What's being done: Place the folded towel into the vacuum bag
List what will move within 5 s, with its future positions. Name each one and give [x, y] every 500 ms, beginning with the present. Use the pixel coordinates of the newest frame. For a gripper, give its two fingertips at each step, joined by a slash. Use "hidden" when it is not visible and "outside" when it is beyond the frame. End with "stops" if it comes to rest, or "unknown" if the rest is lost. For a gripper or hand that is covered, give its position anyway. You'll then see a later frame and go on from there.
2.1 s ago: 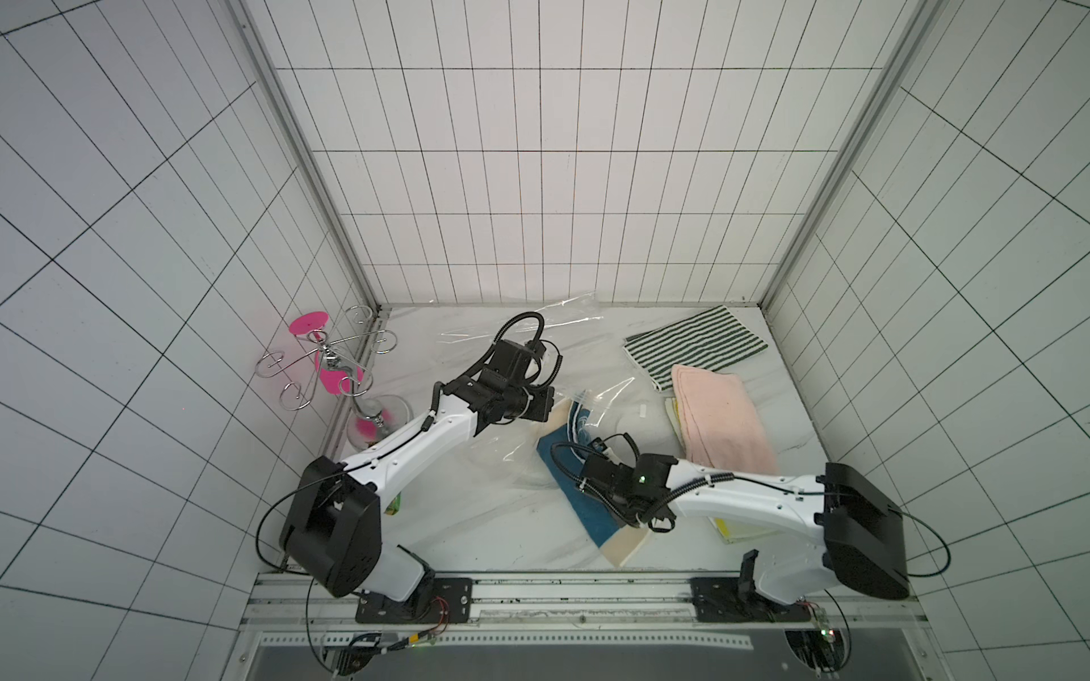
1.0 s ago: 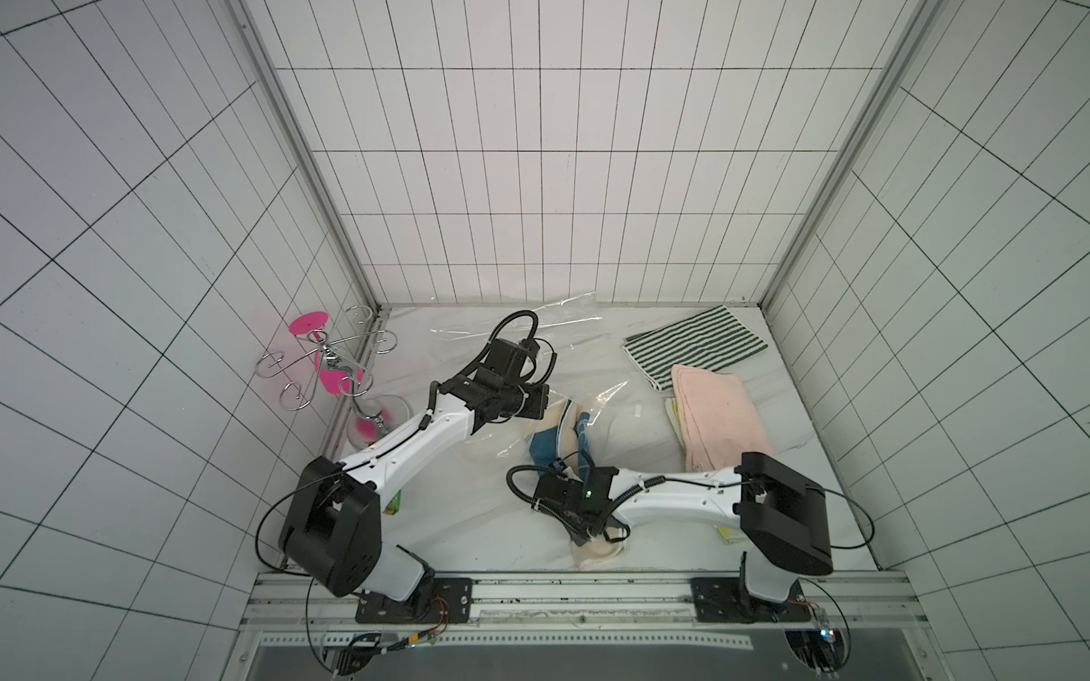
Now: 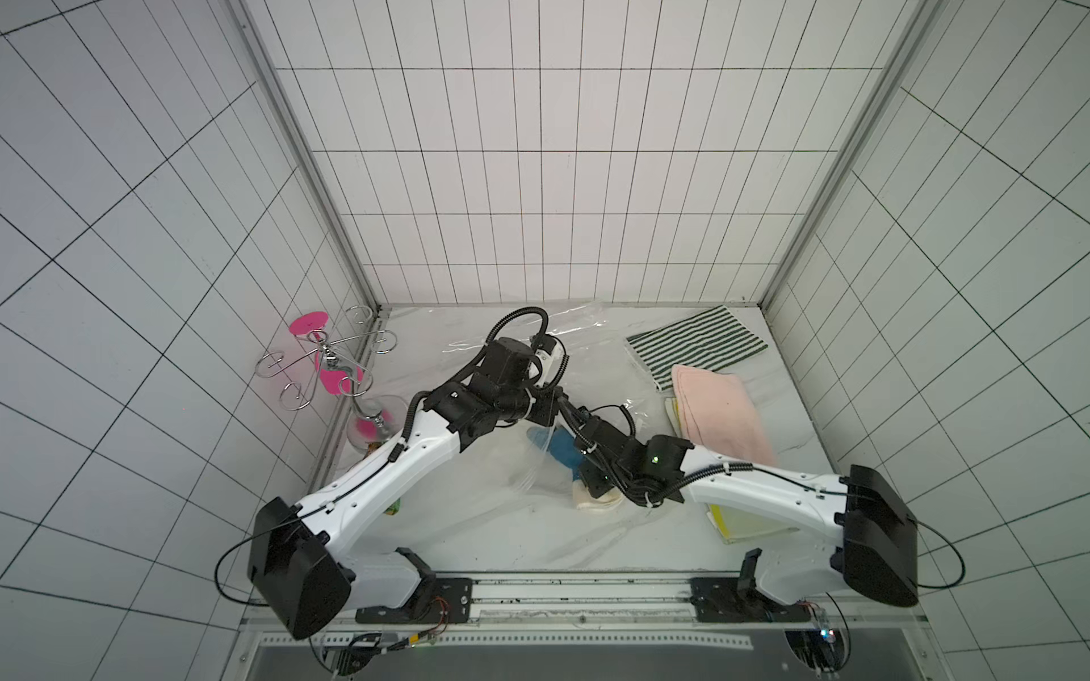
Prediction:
robot's right gripper: [586, 466]/[590, 463] [560, 439]/[564, 437] [571, 466]/[575, 465] [559, 455]/[569, 450] [562, 457]/[592, 445] [563, 429]/[565, 429] [548, 425]/[567, 427] [547, 428]/[573, 432] [527, 419]/[531, 418] [507, 436]/[521, 434] [553, 456]/[576, 454]

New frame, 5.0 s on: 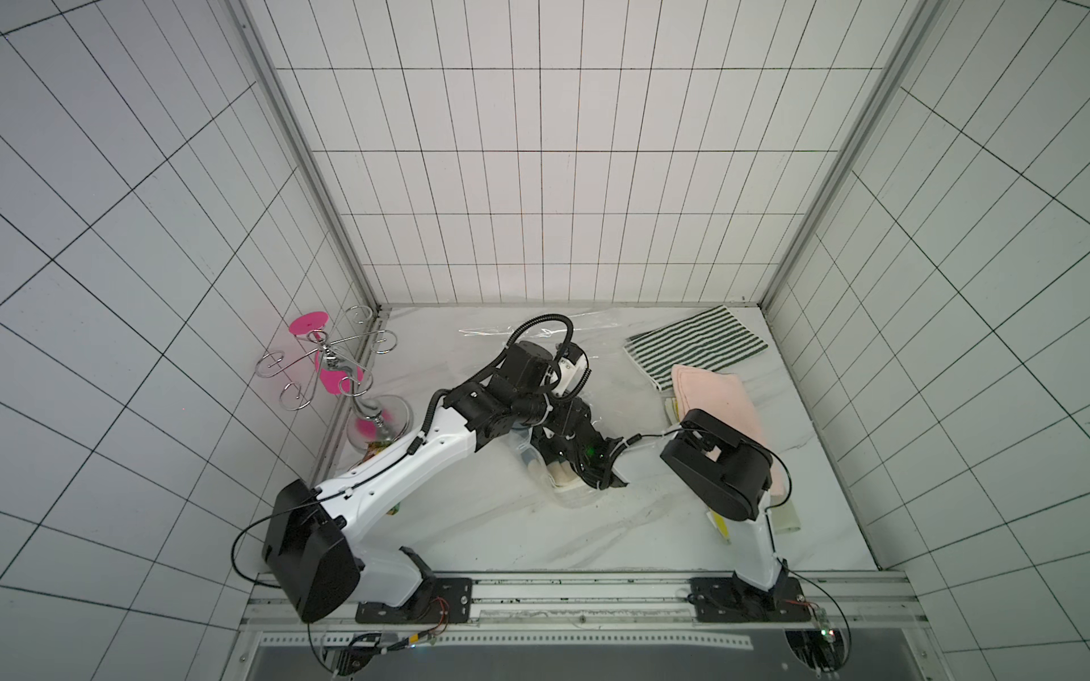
blue and beige towel: [559, 439] [555, 439] [556, 438] [561, 439] [563, 438] [561, 436] [559, 435] [557, 434] [557, 432] [555, 424] [553, 417]
robot's left gripper: [548, 395]/[549, 396] [552, 397]/[552, 397] [535, 382]/[536, 382] [592, 435]/[592, 435] [582, 422]/[582, 422] [574, 409]/[574, 409] [576, 386]/[577, 387] [583, 394]/[583, 395] [587, 411]/[587, 411] [590, 413]/[590, 413] [598, 413]/[598, 413]
robot's right gripper: [553, 456]/[576, 454] [587, 448]/[620, 441] [634, 385]/[634, 385] [655, 470]/[663, 472] [635, 473]/[636, 473] [567, 450]/[578, 445] [551, 465]/[564, 456] [544, 448]/[564, 437] [544, 431]/[546, 430] [528, 424]/[529, 423] [543, 416]/[545, 415]

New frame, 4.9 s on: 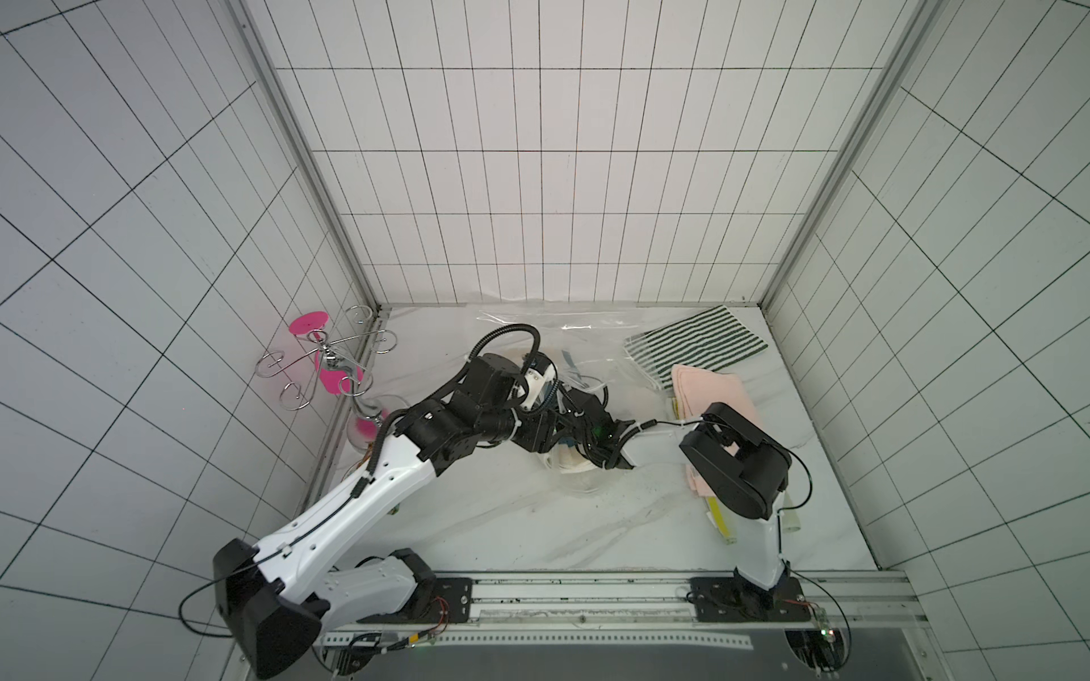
blue and beige towel: [554, 417] [551, 417] [548, 417] [547, 419] [547, 419] [546, 419] [545, 419] [539, 421] [512, 418] [485, 412] [480, 409]
clear plastic vacuum bag: [564, 392] [565, 396] [563, 397] [562, 398] [562, 398] [561, 398] [559, 398] [554, 400] [539, 403] [525, 403] [523, 403]
robot's left gripper: [597, 412]/[597, 413] [597, 421]/[597, 421] [599, 415]/[599, 415] [595, 416]/[595, 416] [573, 424]/[587, 434] [508, 426]/[542, 433] [513, 421]/[537, 422] [515, 426]/[516, 426] [518, 460]/[519, 460] [520, 467]/[521, 467] [525, 475]/[525, 475]
robot's right gripper: [540, 415]/[542, 414] [540, 422]/[542, 421] [538, 419]/[539, 419] [528, 414]/[530, 413] [541, 412]/[543, 411] [538, 421]/[540, 420] [533, 425]/[535, 425] [532, 424]/[535, 424] [506, 413]/[508, 412] [492, 428]/[493, 427] [483, 421]/[485, 420]

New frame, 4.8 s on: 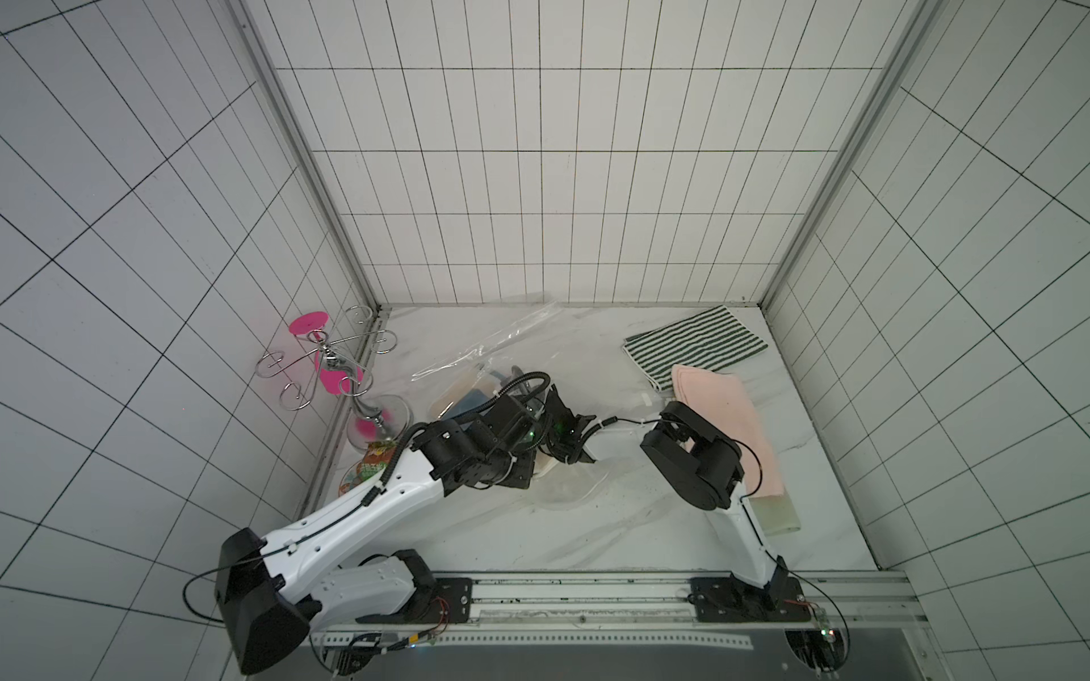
blue and beige towel: [484, 410] [475, 407] [472, 407] [496, 422] [502, 427] [502, 427] [489, 427] stops
clear plastic vacuum bag: [525, 403] [521, 403] [519, 403] [530, 414] [535, 417] [530, 419] [526, 422] [536, 432] stops
robot's left gripper: [523, 469]/[524, 469] [524, 476]/[524, 476] [510, 472]/[513, 473] [488, 456]/[509, 456] [471, 461]/[491, 455] [454, 464]/[472, 454] [469, 414]/[488, 407] [509, 374]/[534, 375] [487, 349]/[535, 352] [544, 376]/[587, 392] [550, 378]/[592, 393]
robot's right gripper: [491, 424]/[492, 423] [475, 417]/[485, 413] [506, 443]/[526, 439] [551, 474]/[566, 481] [578, 491]/[594, 500] [547, 507]/[562, 513] [560, 518]/[580, 522] [662, 505]/[688, 518] [730, 420]/[764, 450] [752, 415]/[779, 448] [746, 410]/[762, 434]

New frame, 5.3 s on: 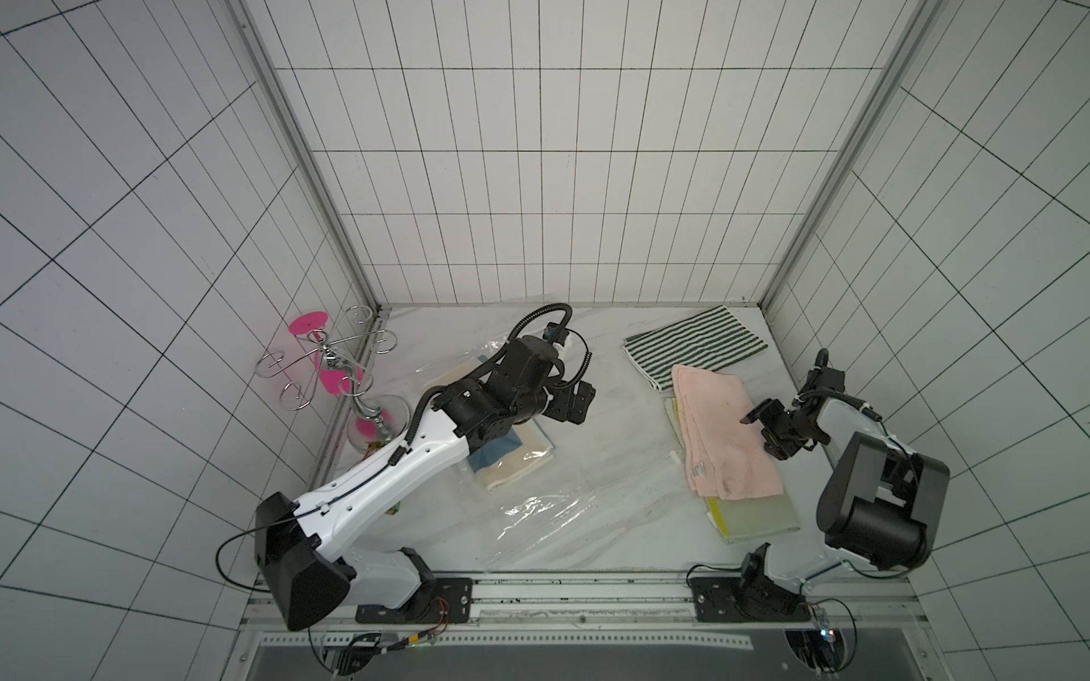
blue and beige towel: [491, 427] [491, 427] [491, 427] [491, 427] [491, 427] [491, 427] [489, 426] [483, 419] [482, 417] [479, 413] [474, 407]
pink towel: [724, 434] [720, 434] [712, 434] [706, 436] [705, 436] [705, 436] [705, 435] [704, 430] [702, 437] stops
robot's left gripper: [550, 379]/[593, 393] [551, 382]/[593, 395] [546, 382]/[587, 392] [545, 386]/[585, 395] [545, 386]/[585, 395] [547, 388]/[586, 396] [551, 399]/[588, 410] [580, 444]/[618, 477] [569, 471]/[597, 511] [563, 469]/[572, 483] [559, 434]/[559, 434]
robot's right gripper: [741, 421]/[759, 445] [741, 427]/[743, 429] [710, 426]/[712, 427] [679, 435]/[699, 438] [677, 436]/[699, 440] [683, 438]/[699, 440] [695, 435]/[698, 436] [704, 423]/[707, 423] [691, 438]/[710, 441] [689, 442]/[703, 444] [699, 431]/[702, 431]

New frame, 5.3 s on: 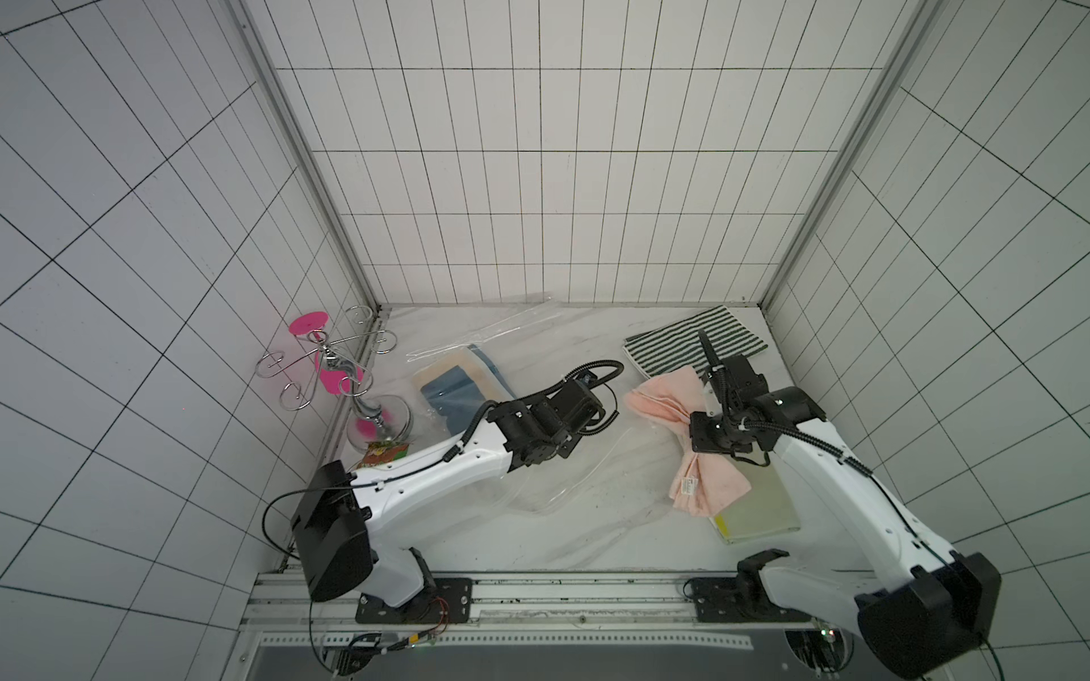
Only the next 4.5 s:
clear plastic vacuum bag: [528, 415] [519, 409] [515, 405] [514, 401] [517, 398] [518, 397] [515, 398] [513, 398] [513, 398] [519, 405]
pink towel: [691, 439] [649, 480] [625, 492] [610, 494] [605, 490] [606, 455] [606, 429] [597, 422] [594, 423] [601, 443]
robot's left gripper: [560, 417]/[560, 417] [565, 399]/[566, 399] [558, 394]/[559, 394] [562, 390]/[562, 391] [570, 377]/[570, 377] [579, 372]/[579, 373] [584, 398]/[585, 398] [586, 402]/[586, 402] [583, 402]/[583, 402] [600, 419]/[601, 419]
robot's right gripper: [695, 442]/[698, 442] [649, 484]/[652, 483] [607, 500]/[610, 499] [599, 500]/[602, 499] [603, 505]/[606, 503] [598, 425]/[601, 424] [600, 408]/[603, 407] [581, 383]/[585, 382] [581, 391]/[611, 385] [620, 439]/[639, 445]

